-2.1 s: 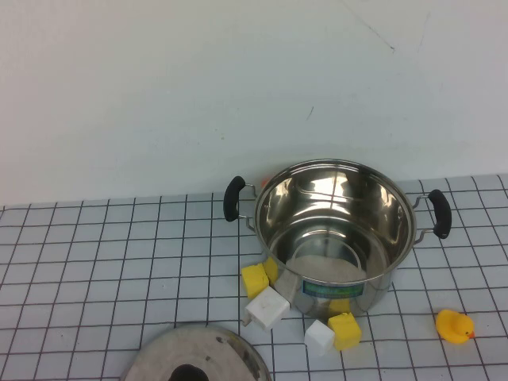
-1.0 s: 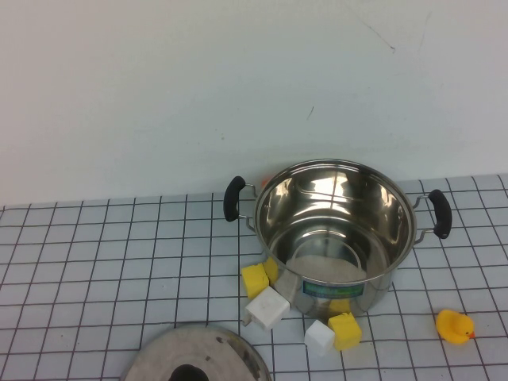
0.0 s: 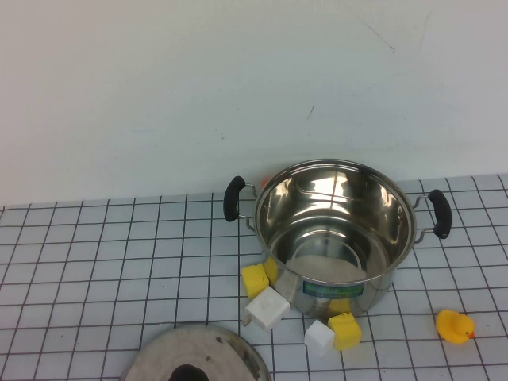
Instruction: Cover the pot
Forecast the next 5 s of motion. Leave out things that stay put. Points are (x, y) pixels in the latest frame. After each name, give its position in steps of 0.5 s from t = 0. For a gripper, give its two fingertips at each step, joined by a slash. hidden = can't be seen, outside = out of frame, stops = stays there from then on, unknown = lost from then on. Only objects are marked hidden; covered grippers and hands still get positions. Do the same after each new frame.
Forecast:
steel lid with black knob: (195, 371) (195, 371) (195, 371) (195, 371) (195, 371) (194, 371) (197, 359) (230, 306) (264, 254) (291, 228) (313, 219)
robot's left gripper: outside (24, 359)/(24, 359) (18, 330)/(18, 330) (113, 371)/(118, 373) (142, 370)/outside outside (170, 379)/outside (164, 324)/(191, 331) (223, 200)/(250, 205) (303, 178)/(326, 188) (320, 188)/(342, 197)

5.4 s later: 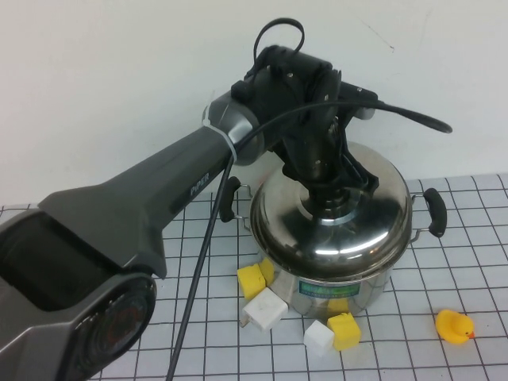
steel lid with black knob: (331, 211) (325, 203) (329, 211) (326, 214) (320, 214) (320, 215) (319, 214) (321, 214) (328, 210) (330, 212) (330, 216)
robot's left gripper: (318, 185)/(340, 195) (313, 177)/(335, 188) (317, 185)/(339, 195) (304, 182)/(336, 196) (305, 174)/(338, 188) (317, 179)/(351, 192) (322, 181)/(346, 190) (326, 180)/(349, 188) (331, 174)/(355, 181) (329, 178)/(353, 185) (324, 178)/(357, 188)

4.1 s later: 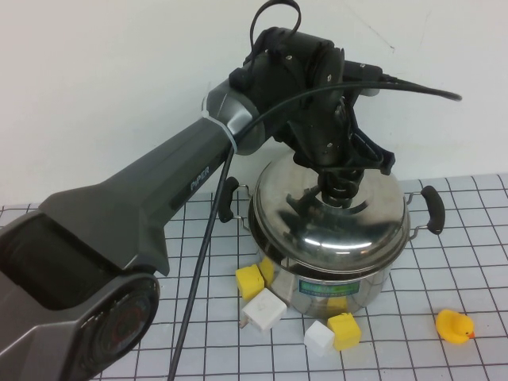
robot's left gripper: (333, 172)/(357, 179) (328, 179)/(352, 186) (324, 178)/(356, 188) (329, 122)/(364, 131) (329, 121)/(329, 121) (202, 244)/(203, 244) (79, 338)/(79, 338) (34, 358)/(34, 358) outside outside outside

